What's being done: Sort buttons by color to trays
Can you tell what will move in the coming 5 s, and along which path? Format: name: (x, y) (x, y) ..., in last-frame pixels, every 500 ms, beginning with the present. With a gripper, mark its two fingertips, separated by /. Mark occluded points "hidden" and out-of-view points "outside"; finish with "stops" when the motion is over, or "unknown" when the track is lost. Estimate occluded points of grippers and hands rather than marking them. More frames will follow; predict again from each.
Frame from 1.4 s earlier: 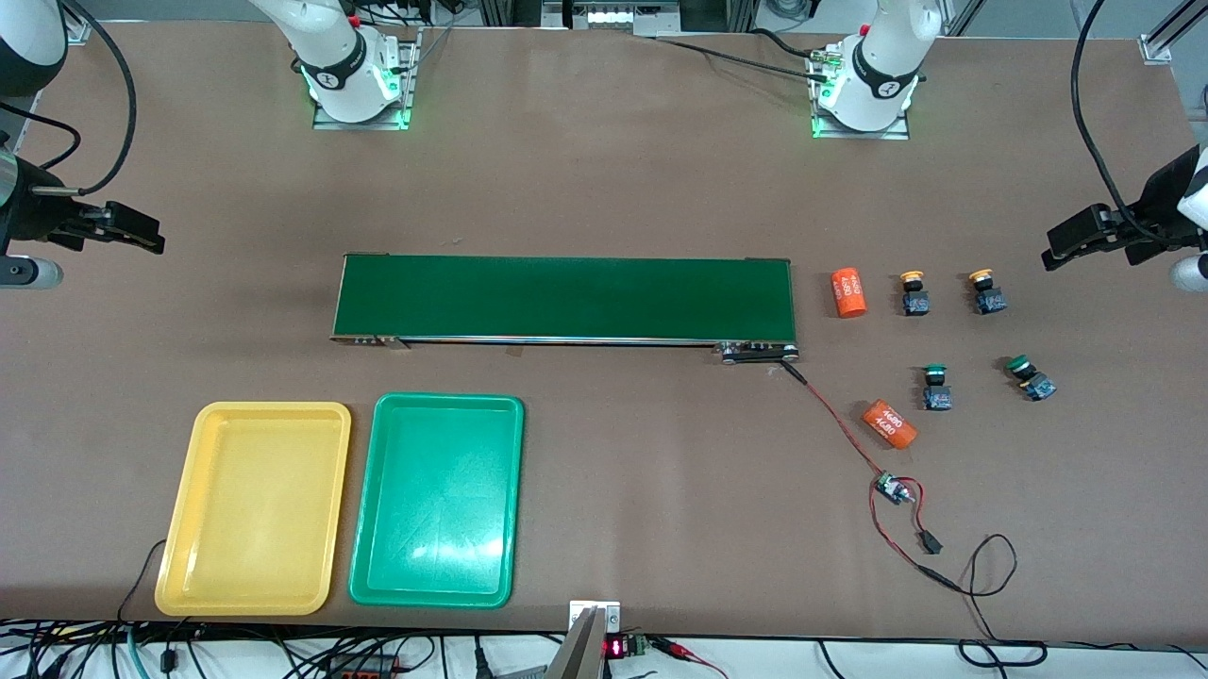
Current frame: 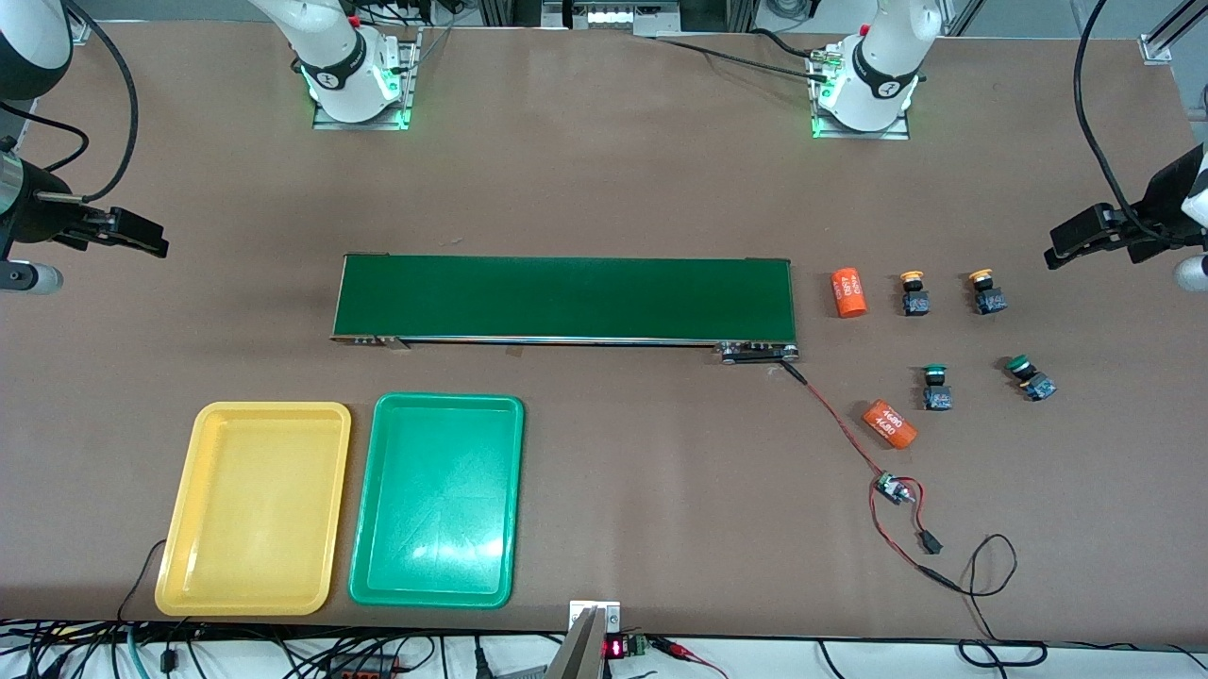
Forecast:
robot's left gripper: (1049, 262)/(1126, 257) (1049, 262)/(1126, 256) (1046, 264)/(1123, 259) (1001, 303)/(1069, 298) (942, 334)/(1002, 329) (891, 346)/(947, 338) (868, 344)/(922, 337) (831, 302)/(881, 301) (836, 287)/(883, 291) (835, 287)/(881, 290) (833, 292)/(872, 294)
robot's right gripper: (90, 244)/(162, 250) (91, 244)/(164, 251) (96, 245)/(169, 251) (96, 245)/(169, 252) (101, 246)/(173, 252) (110, 248)/(180, 253) (115, 255)/(184, 260) stops

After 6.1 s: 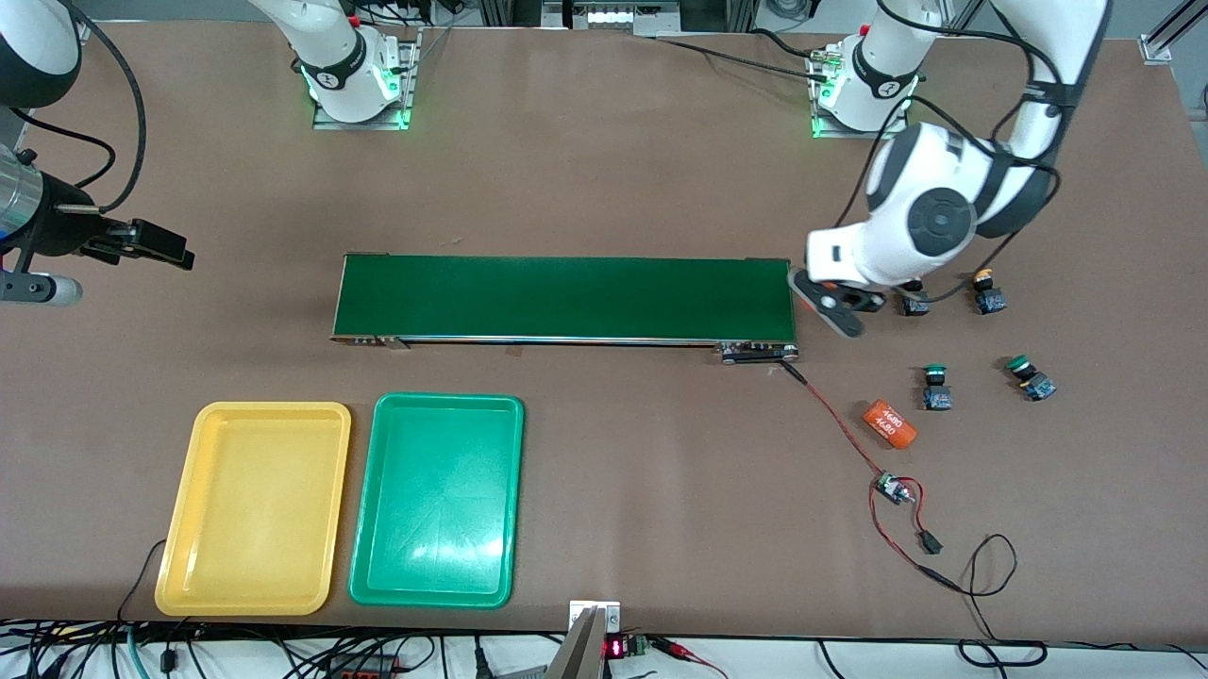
orange cylinder: hidden (759, 283) (749, 286) (739, 287) (731, 287) (723, 287) (713, 287) (701, 287) (688, 288) (677, 289) (666, 289)
robot's left gripper: (812, 276)/(832, 296) (769, 264)/(775, 290) (758, 274)/(759, 300) (753, 267)/(753, 308) (802, 285)/(814, 337) (907, 313)/(944, 354) (904, 308)/(954, 319) (912, 295)/(960, 301) (893, 290)/(938, 295) (894, 293)/(924, 296) (904, 302)/(924, 304)

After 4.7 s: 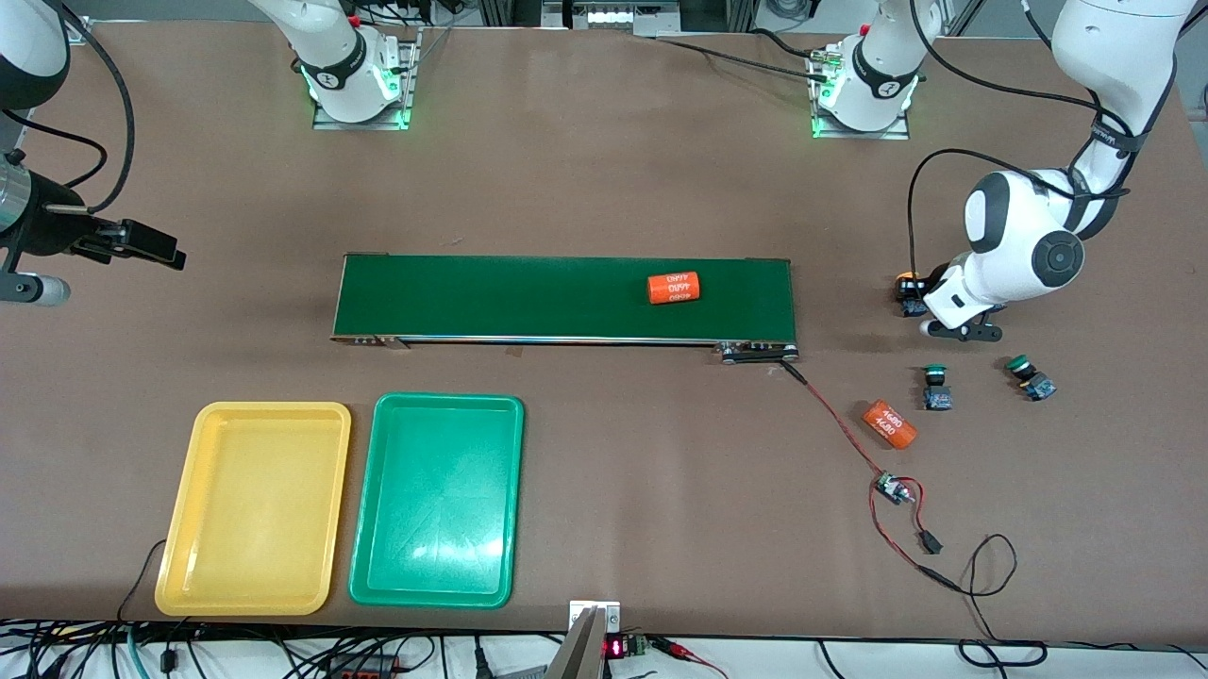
orange cylinder: (674, 289) (662, 289) (651, 289) (638, 289) (625, 289) (613, 289) (600, 289) (588, 289) (575, 289) (563, 289) (551, 289)
yellow-capped push button: (913, 294) hidden hidden hidden hidden (735, 285) (719, 289) (707, 289) (694, 289) (682, 289) (671, 289)
robot's left gripper: (898, 295)/(919, 297) (899, 300)/(920, 303) (800, 281)/(822, 287) (757, 280)/(779, 286) (734, 286)/(756, 291) (749, 316)/(799, 323) (820, 356)/(871, 353) (843, 371)/(892, 365) (934, 372)/(983, 370) (925, 375)/(972, 376) (923, 386)/(970, 388)
robot's right gripper: (113, 257)/(180, 263) (110, 257)/(177, 263) (108, 256)/(175, 262) (107, 256)/(174, 262) (107, 256)/(174, 262) (108, 256)/(174, 262) (109, 257)/(175, 263) (110, 257)/(176, 263) (119, 259)/(185, 263) (127, 248)/(193, 248) (138, 254)/(205, 253)

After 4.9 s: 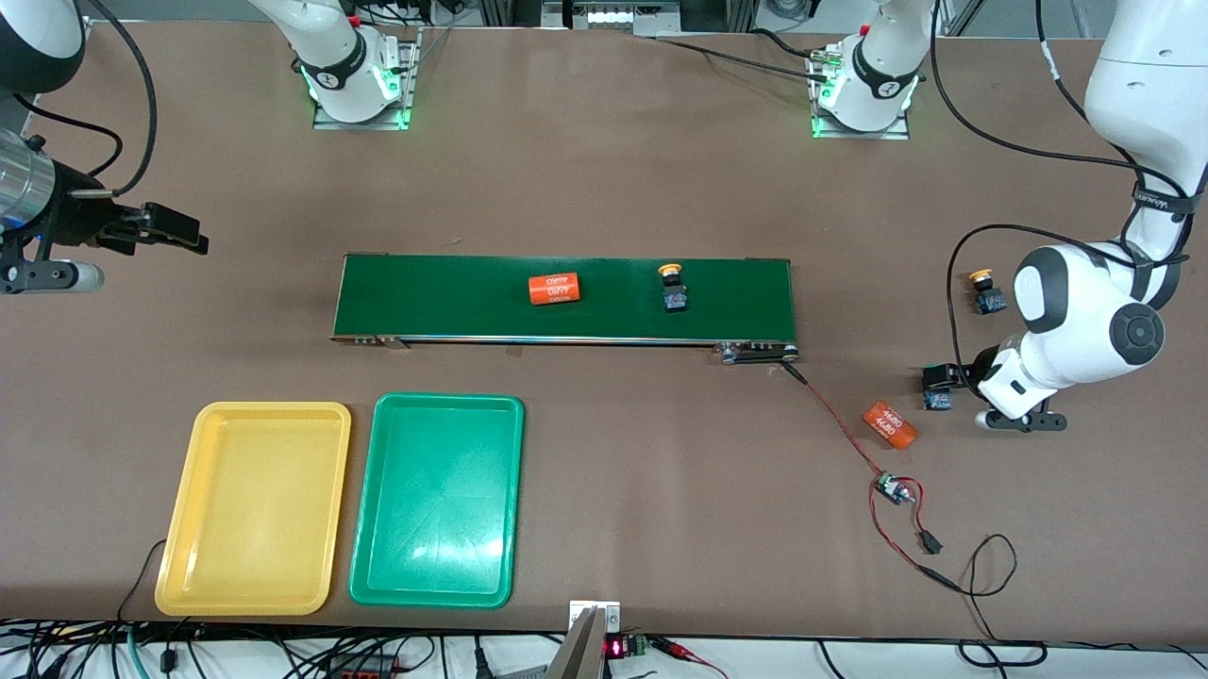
orange cylinder: (555, 289) (540, 289) (528, 289) (517, 289) (505, 289) (492, 289) (481, 289) (469, 289) (457, 288) (444, 287) (433, 287)
yellow-capped push button: (674, 289) (660, 289) (647, 289) (636, 289) (623, 289) (613, 287) (600, 287) (588, 287) (577, 287) (564, 287) (552, 287)
green-capped push button: (936, 389) (935, 389) (925, 373) (906, 343) hidden hidden (727, 290) (718, 292) (707, 292) (693, 292) (682, 292)
robot's left gripper: (925, 385)/(972, 386) (920, 386)/(962, 390) (924, 389)/(945, 392) (917, 336)/(940, 341) (804, 304)/(827, 311) (737, 290)/(757, 297) (718, 288)/(743, 297) (794, 307)/(845, 313) (922, 329)/(970, 320) (969, 309)/(1014, 298) (965, 283)/(1009, 274)
robot's right gripper: (136, 249)/(203, 248) (142, 259)/(208, 259) (184, 279)/(247, 276) (220, 250)/(278, 247) (300, 229)/(358, 226) (346, 236)/(402, 238) (409, 247)/(462, 251) (432, 247)/(485, 248) (451, 249)/(503, 245) (479, 257)/(530, 252) (478, 261)/(528, 257)

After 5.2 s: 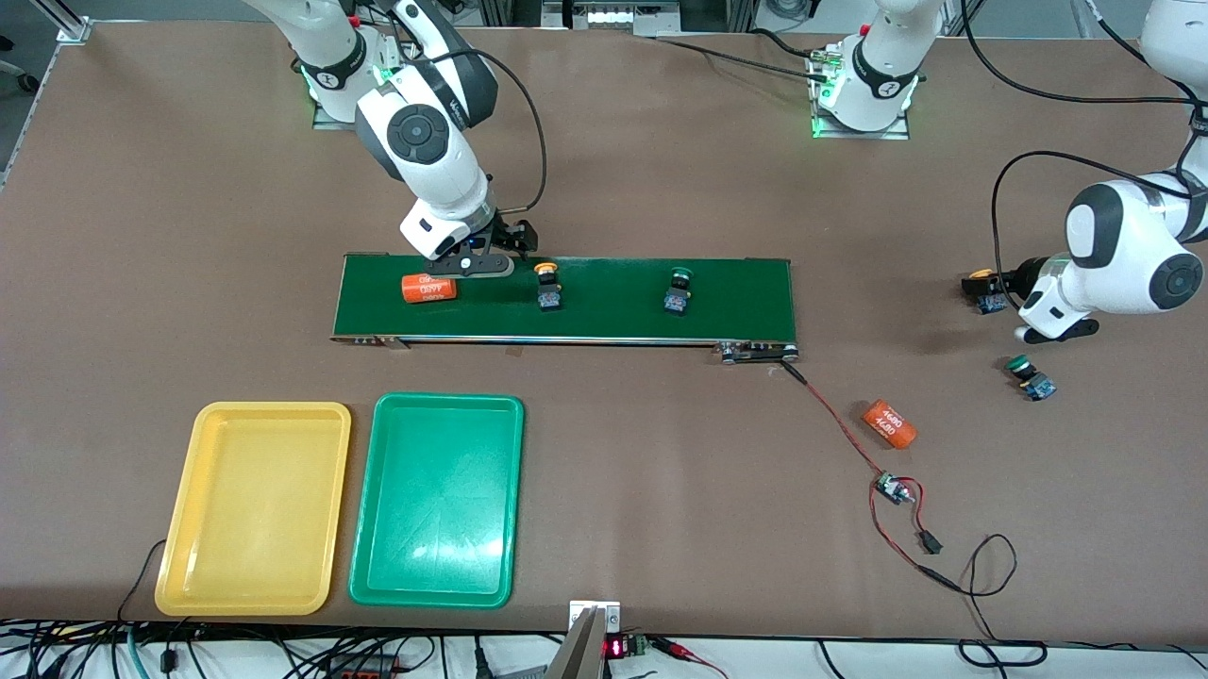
orange cylinder: (428, 287) (416, 287) (403, 287) (391, 286) (380, 285) (369, 285) (358, 285) (345, 285) (316, 294) (282, 310) (279, 311)
yellow-capped push button: (547, 287) (535, 287) (527, 287) hidden hidden hidden hidden hidden (229, 398) (228, 429) (226, 448)
yellow-capped push button: (985, 292) (985, 292) (986, 297) (958, 312) (880, 316) (817, 307) hidden hidden (717, 296) (704, 296) (691, 296)
green-capped push button: (678, 292) (665, 292) (652, 292) (641, 292) (629, 292) (617, 292) (604, 292) (593, 292) (580, 292) (567, 292) (556, 292)
robot's left gripper: (965, 284)/(1010, 277) (962, 289)/(1005, 283) (975, 289)/(992, 287) (957, 310)/(977, 311) (870, 311)/(889, 314) (782, 291)/(800, 295) (725, 276)/(743, 279) (718, 283)/(755, 288) (807, 345)/(855, 338) (851, 383)/(898, 375) (875, 413)/(919, 400)
robot's right gripper: (471, 259)/(522, 257) (474, 269)/(526, 269) (481, 276)/(531, 275) (478, 285)/(527, 284) (489, 291)/(513, 291) (461, 315)/(484, 315) (339, 357)/(364, 358) (236, 373)/(262, 376) (228, 399)/(251, 400) (215, 429)/(238, 431) (222, 454)/(244, 455)

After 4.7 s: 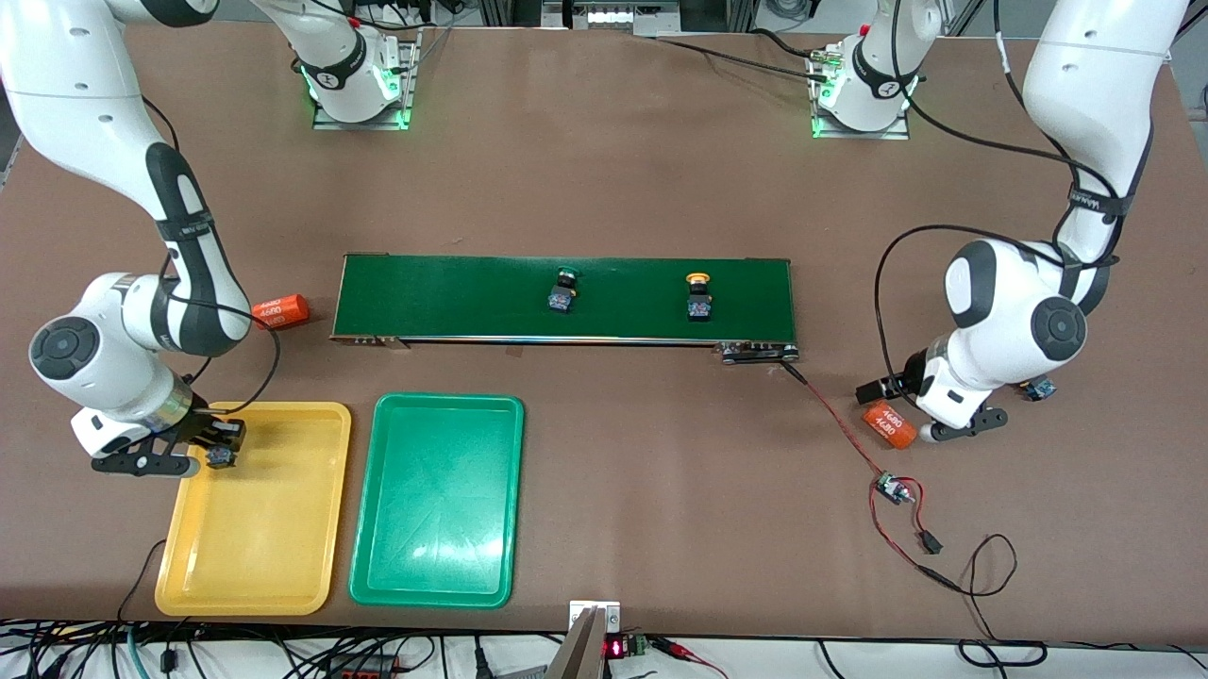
yellow-capped push button: (698, 296) (686, 296) (675, 296) (664, 296) (653, 296) (641, 296) (630, 296) (620, 295) (609, 294) (597, 294) (586, 294)
green-capped push button: (562, 292) (550, 292) (539, 292) (528, 292) (517, 292) (506, 292) (494, 292) (484, 292) (473, 292) (461, 290) (450, 290)
orange cylinder: (889, 424) (889, 424) (888, 425) (887, 426) (863, 394) (829, 349) (794, 303) hidden hidden (736, 300) (724, 289)
robot's left gripper: (860, 399)/(905, 388) (879, 418)/(923, 405) (876, 432)/(917, 415) (877, 441)/(913, 425) (875, 437)/(897, 429) (849, 384)/(875, 379) (777, 319)/(806, 320) (746, 295)/(772, 305) (748, 292)/(763, 315) (727, 288)/(730, 314) (720, 275)/(722, 301)
robot's right gripper: (212, 446)/(235, 447) (219, 455)/(252, 456) (206, 437)/(257, 440) (231, 378)/(275, 381) (285, 331)/(330, 338) (350, 305)/(399, 314) (387, 296)/(437, 303) (405, 286)/(455, 296) (416, 282)/(463, 296) (417, 286)/(465, 298) (428, 292)/(468, 301)

